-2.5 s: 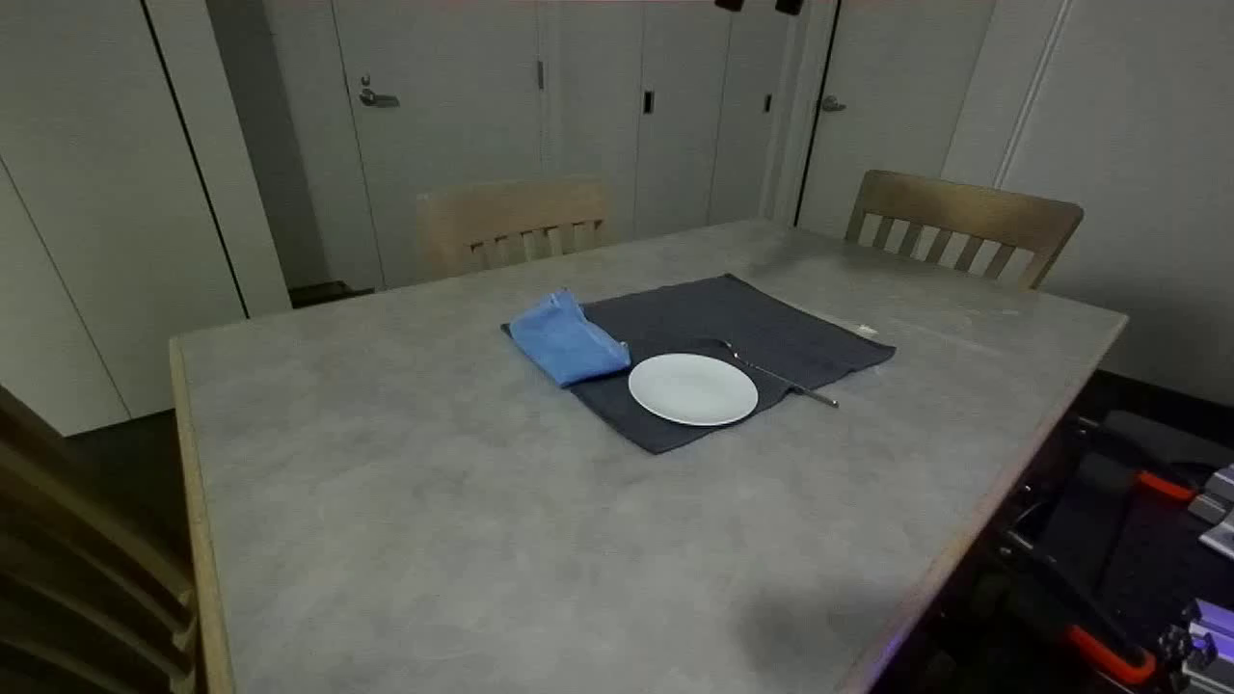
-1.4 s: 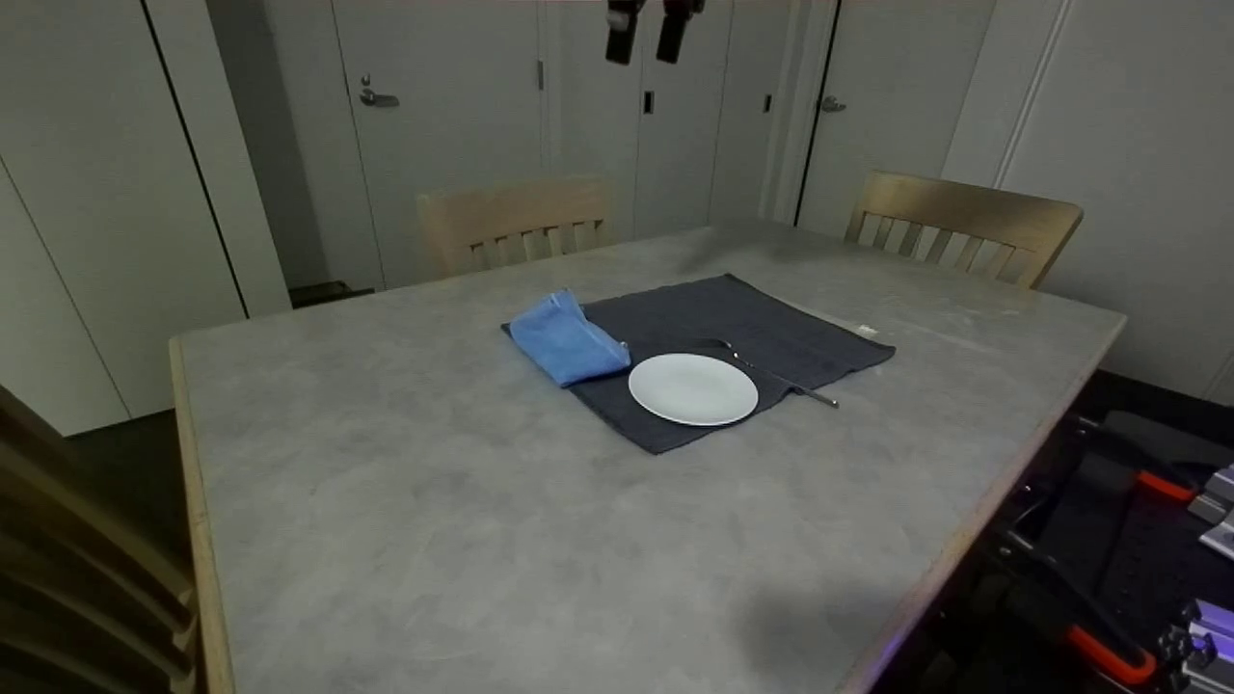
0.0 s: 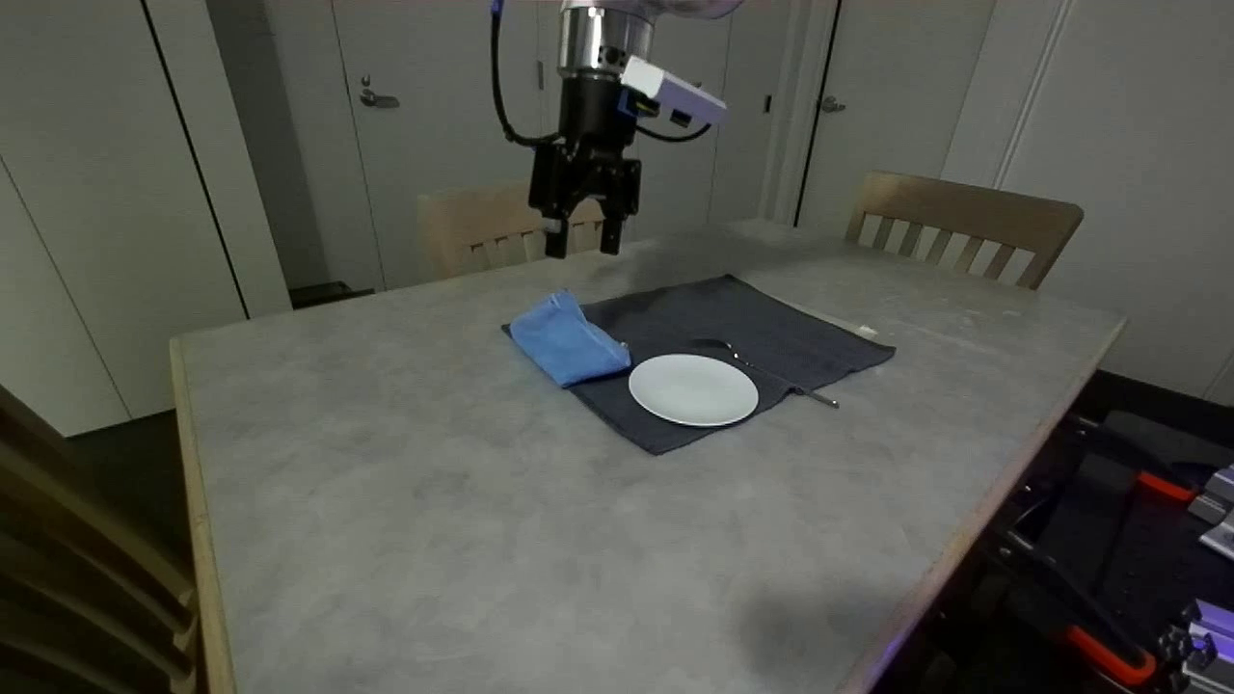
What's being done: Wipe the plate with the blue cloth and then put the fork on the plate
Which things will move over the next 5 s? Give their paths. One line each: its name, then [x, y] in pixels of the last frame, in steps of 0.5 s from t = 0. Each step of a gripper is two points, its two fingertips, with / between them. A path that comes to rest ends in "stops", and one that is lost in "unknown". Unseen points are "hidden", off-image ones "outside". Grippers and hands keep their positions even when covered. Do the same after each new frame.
blue cloth: [567, 341] [567, 341] [567, 341] [567, 341] [567, 341] [567, 341] [567, 342] [569, 340] [572, 336] [583, 325] [607, 317]
gripper: [606, 252]/[559, 256] [593, 251]/[544, 255] [608, 261]/[558, 271] [616, 296]/[568, 307] [611, 313]/[563, 325] [602, 321]/[561, 331] [597, 330]/[556, 339] [584, 344]/[568, 347] [575, 334]/[570, 335] [587, 332]/[582, 332] [608, 308]/[603, 308]

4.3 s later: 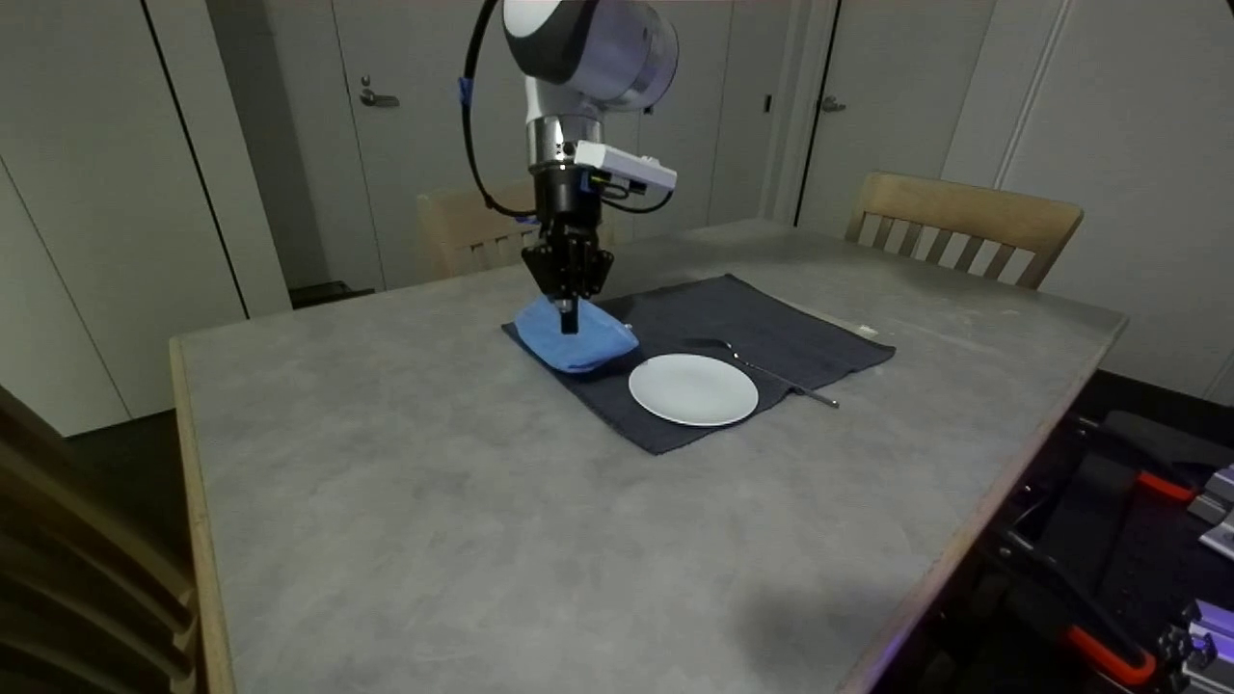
blue cloth: [575, 334] [593, 315] [624, 321] [656, 328] [688, 335] [687, 358] [692, 375] [707, 384] [715, 383] [717, 375] [702, 383]
gripper: [578, 332]/[573, 333] [596, 318]/[591, 318] [626, 314]/[621, 315] [662, 331]/[657, 331] [691, 339]/[687, 339] [699, 359]/[695, 359] [688, 382]/[683, 382] [708, 391]/[703, 390] [721, 392]/[716, 392] [721, 381]/[716, 381] [711, 380]/[706, 381]

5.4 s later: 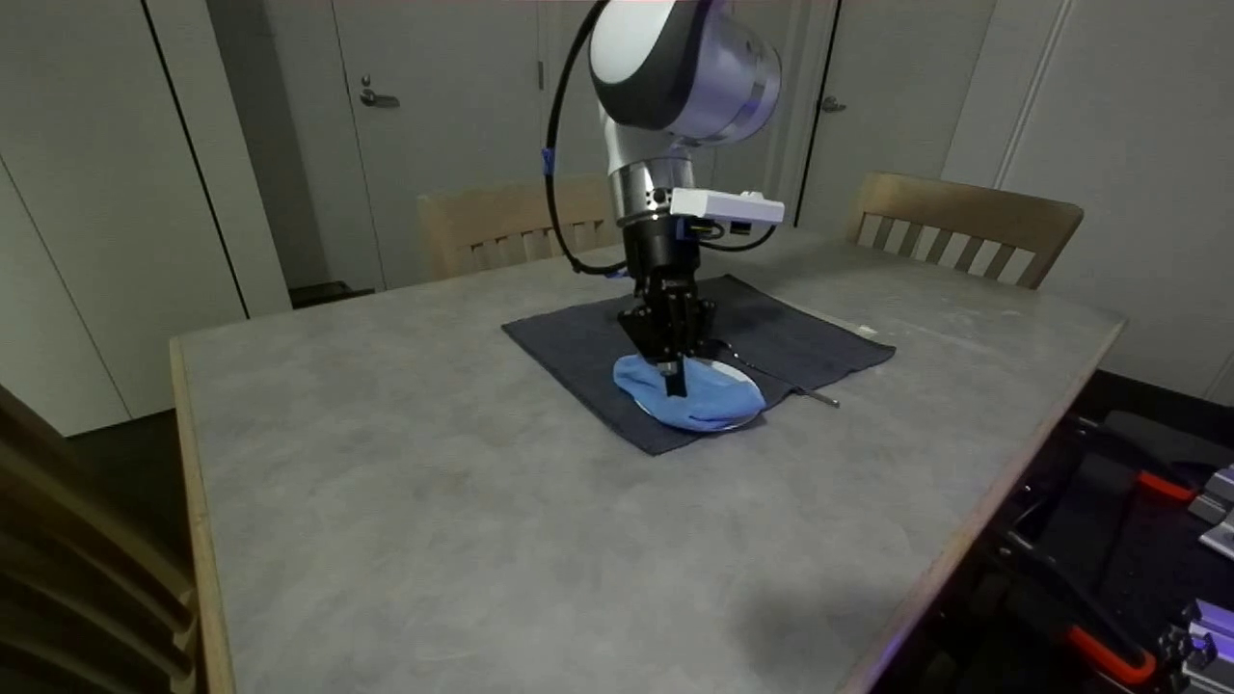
blue cloth: [688, 391] [707, 381] [725, 374] [739, 371] [733, 371] [720, 370] [720, 368] [727, 359] [743, 340] [751, 350] [743, 367]
gripper: [684, 394]/[680, 396] [708, 384]/[703, 386] [728, 375]/[722, 377] [748, 368]/[742, 370] [718, 375]/[713, 378] [710, 370]/[705, 373] [720, 366]/[715, 368] [727, 352]/[722, 354] [743, 329]/[737, 331] [752, 342]/[746, 344] [747, 360]/[742, 362]

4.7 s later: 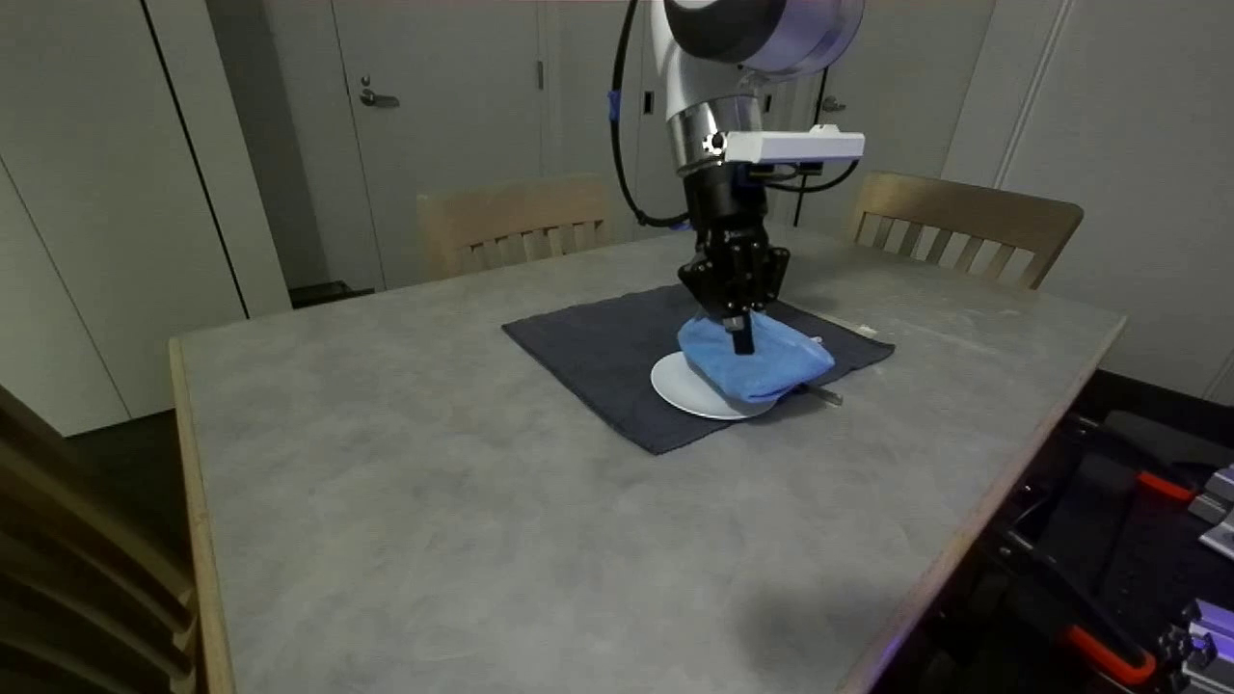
blue cloth: [752, 359] [736, 374] [723, 368] [707, 367] [712, 362] [727, 356] [696, 372] [700, 369] [700, 367] [667, 361] [619, 318]
gripper: [752, 349]/[746, 351] [736, 364]/[731, 366] [723, 366]/[718, 367] [699, 366]/[694, 368] [714, 360]/[709, 361] [730, 352]/[725, 354] [692, 370]/[687, 372] [703, 367]/[698, 369] [705, 364]/[700, 366] [673, 365]/[669, 366] [621, 314]/[616, 315]

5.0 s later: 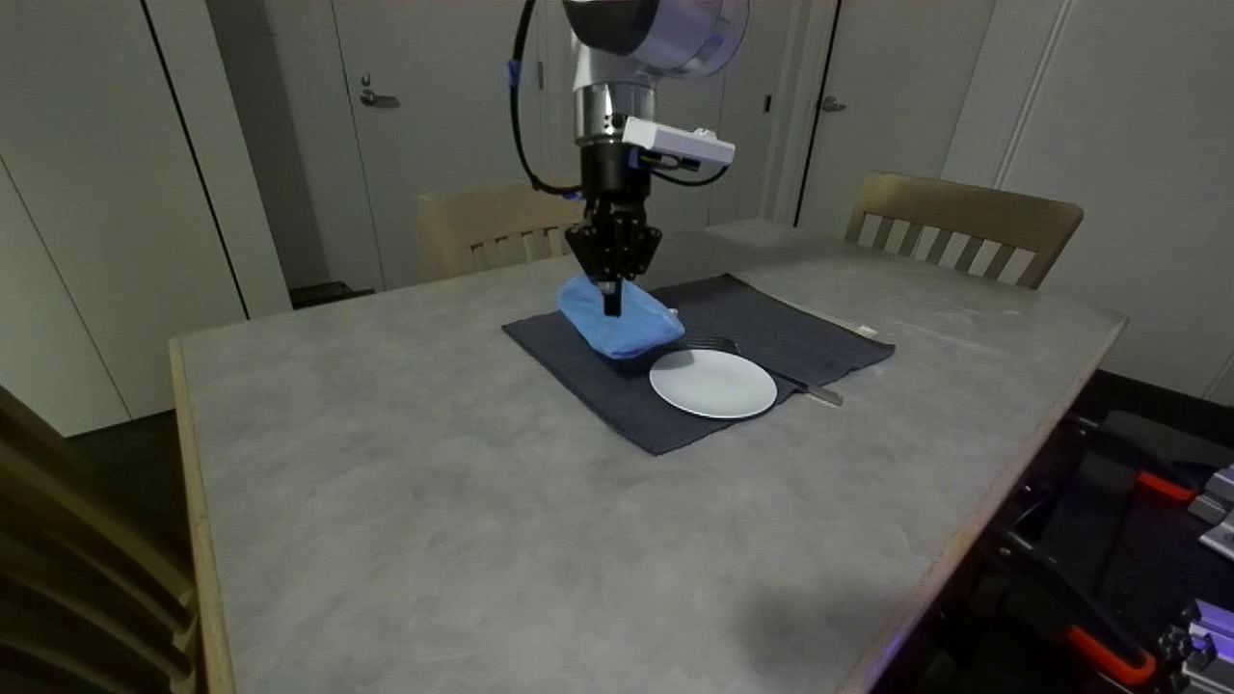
blue cloth: [619, 318] [589, 305] [568, 308] [561, 321] stops
gripper: [621, 314]/[616, 315] [585, 294]/[580, 295] [567, 296]/[562, 297] [566, 329]/[561, 331] [576, 314]/[545, 321] [626, 272]/[578, 285] [664, 260]/[620, 277] [666, 260]/[627, 283] [720, 285]/[686, 313] [769, 298]/[736, 326] [767, 298]/[734, 327]

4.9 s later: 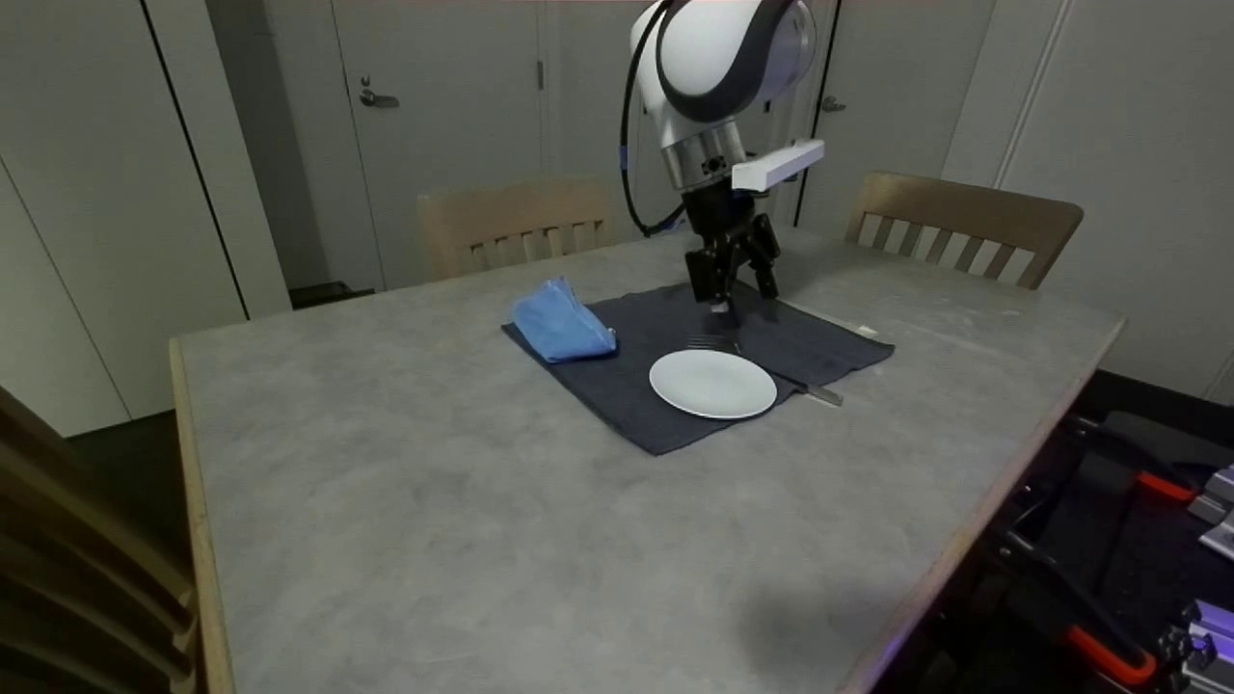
gripper: [767, 298]/[734, 326] [773, 303]/[738, 331] [797, 326]/[759, 353] [804, 342]/[767, 370] [802, 334]/[769, 366] [808, 345]/[783, 377] [809, 347]/[785, 379] [800, 341]/[768, 369] [801, 335]/[766, 362] [806, 343]/[771, 370] [807, 351]/[773, 378]

